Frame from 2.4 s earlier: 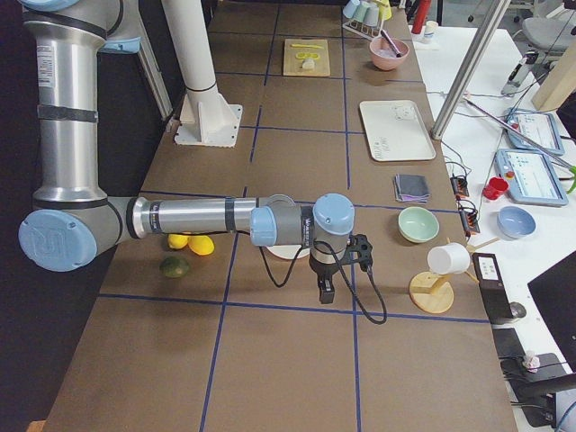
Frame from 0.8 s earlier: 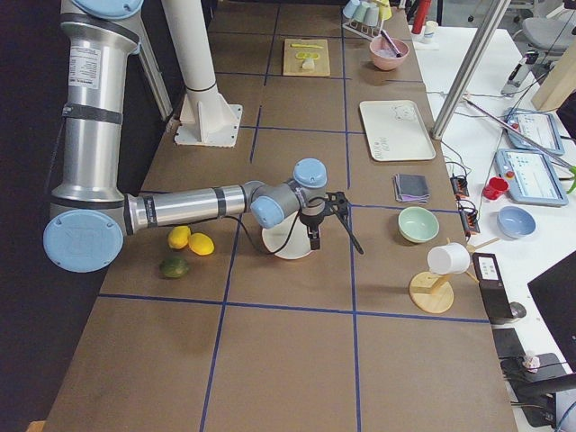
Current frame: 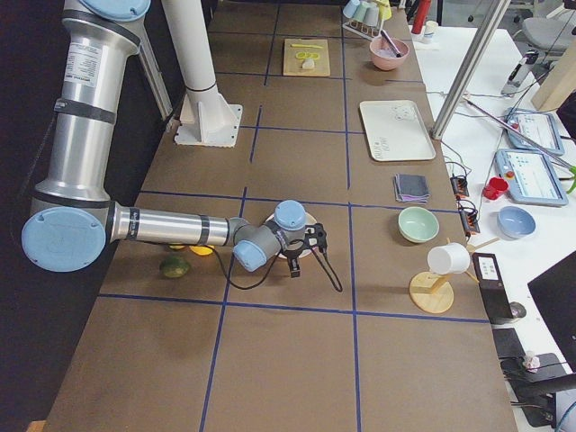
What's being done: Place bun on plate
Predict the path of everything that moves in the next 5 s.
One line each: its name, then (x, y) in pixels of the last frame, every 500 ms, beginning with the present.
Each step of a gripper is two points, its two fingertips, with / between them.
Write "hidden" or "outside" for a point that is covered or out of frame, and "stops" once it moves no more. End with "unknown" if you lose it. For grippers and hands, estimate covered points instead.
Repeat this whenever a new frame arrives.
round cream plate: (291, 234) (286, 232) (286, 218) (299, 172) (311, 129) (308, 127) (306, 125) stops
left gripper: (295, 277)/(294, 273) (293, 269)/(292, 265) (295, 248)/(294, 243) (305, 195)/(304, 191) (314, 144)/(314, 140) (318, 144)/(318, 140) (321, 144)/(321, 140) (340, 159)/(340, 155) (351, 219)/(358, 214) (316, 291)/(318, 285) (308, 298)/(310, 293)

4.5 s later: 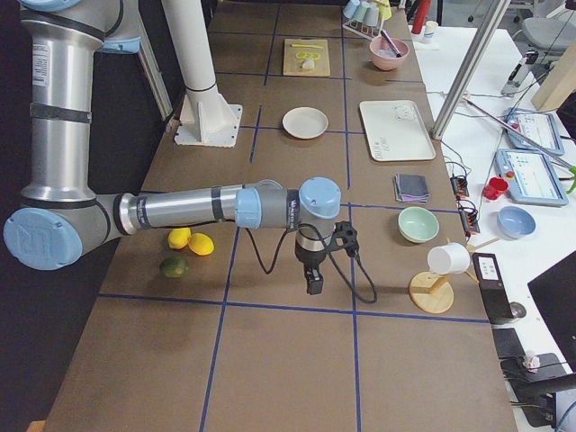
small white bun: (308, 64) (308, 64) (308, 64) (308, 64) (308, 64) (308, 64) (306, 76) (303, 96) (301, 114) (300, 119) (300, 125)
left gripper: (314, 294)/(316, 289) (308, 298)/(309, 293) (302, 302)/(302, 297) (298, 305)/(298, 299) stops
right gripper: outside outside outside (313, 56)/(313, 53) (307, 65)/(307, 62) (306, 66)/(306, 63) (305, 79)/(305, 75) (303, 98)/(303, 94) (301, 115)/(301, 112) (304, 116)/(304, 112) (306, 117)/(306, 113)

